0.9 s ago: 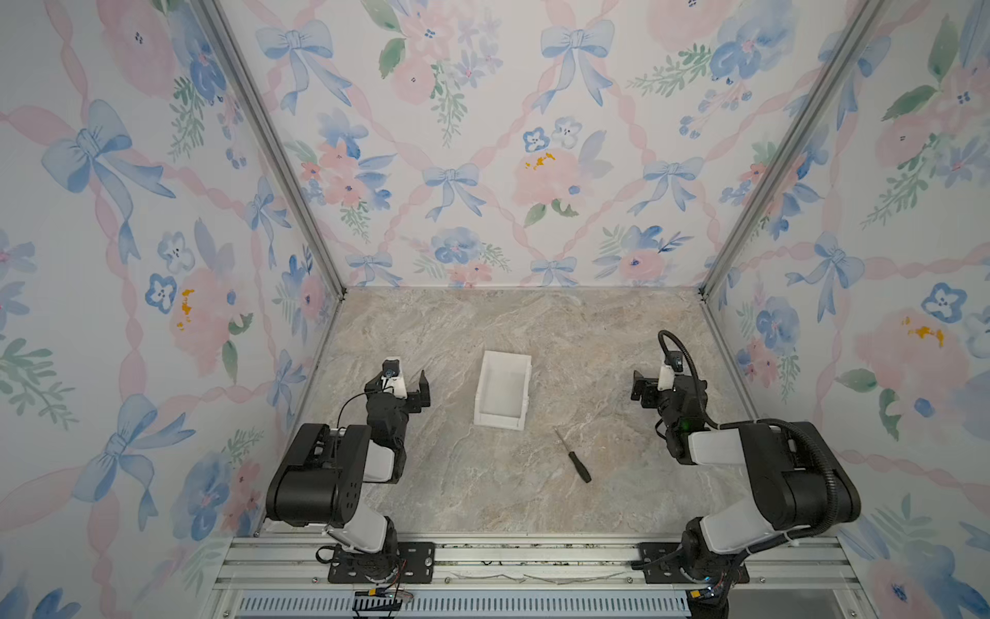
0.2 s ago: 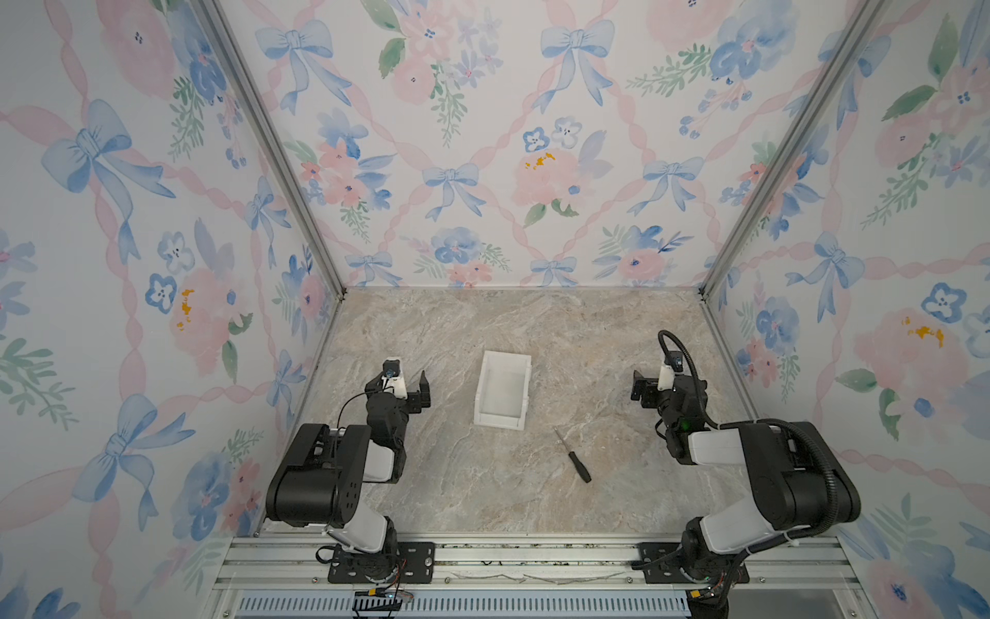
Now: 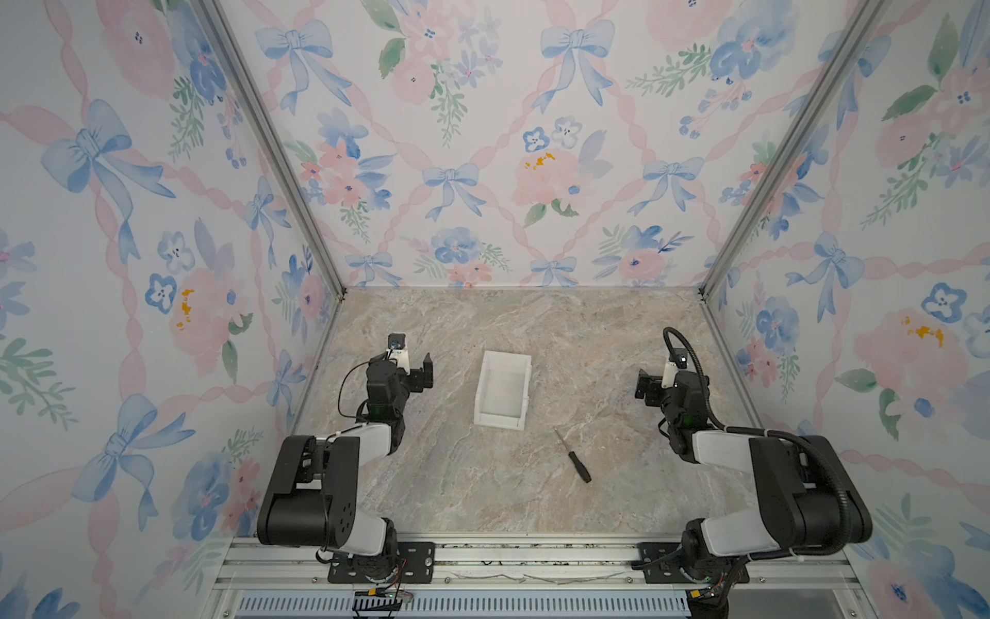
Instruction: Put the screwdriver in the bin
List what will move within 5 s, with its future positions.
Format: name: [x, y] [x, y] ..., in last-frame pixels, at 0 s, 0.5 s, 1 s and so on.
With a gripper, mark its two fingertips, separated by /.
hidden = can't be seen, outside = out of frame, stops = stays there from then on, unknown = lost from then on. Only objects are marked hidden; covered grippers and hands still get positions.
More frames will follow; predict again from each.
black-handled screwdriver: [575, 460] [575, 460] [575, 460] hidden hidden [537, 393] [514, 391] [506, 390] hidden hidden [504, 398]
left gripper: [385, 356]/[428, 353] [399, 364]/[437, 371] [407, 371]/[444, 382] [413, 371]/[450, 384] [416, 372]/[451, 386] [415, 370]/[450, 384] [412, 366]/[447, 378] stops
right gripper: [640, 368]/[682, 370] [576, 426]/[610, 416] [572, 460]/[597, 450] [569, 461]/[583, 457] [564, 451]/[575, 447] [547, 420]/[556, 417] [511, 394]/[520, 391] [502, 393]/[511, 390] [497, 393]/[506, 390] [494, 394]/[510, 390] [491, 379]/[516, 375]

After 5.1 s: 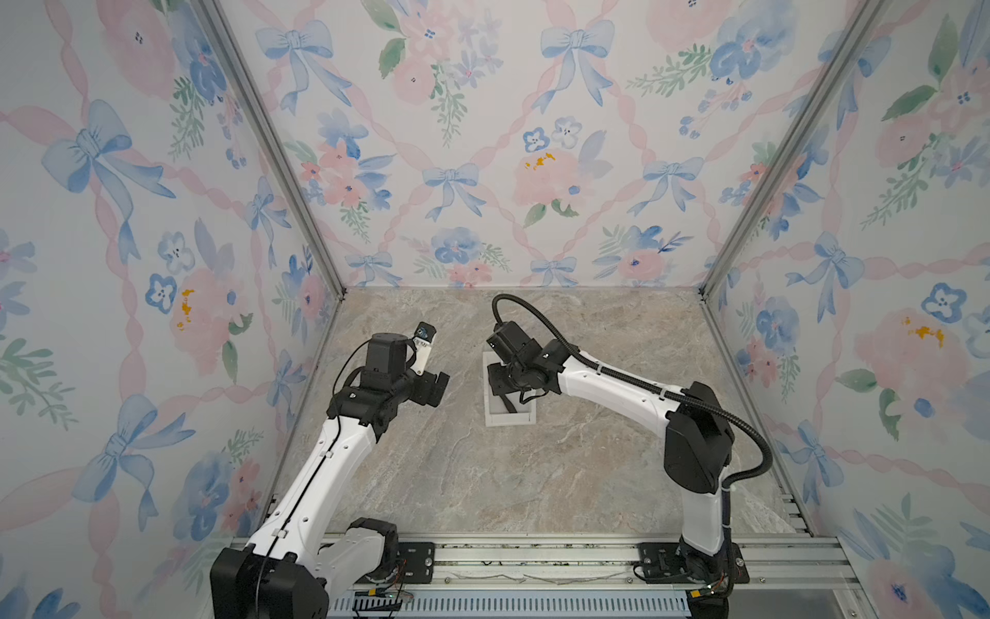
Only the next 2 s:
left gripper: [411, 365]/[449, 374] [394, 357]/[435, 358] [388, 362]/[431, 360] [384, 385]/[427, 382] [377, 379]/[419, 376]
right gripper: [490, 374]/[517, 370] [572, 357]/[614, 356] [642, 367]/[684, 369] [665, 374]/[705, 381] [645, 378]/[687, 381]

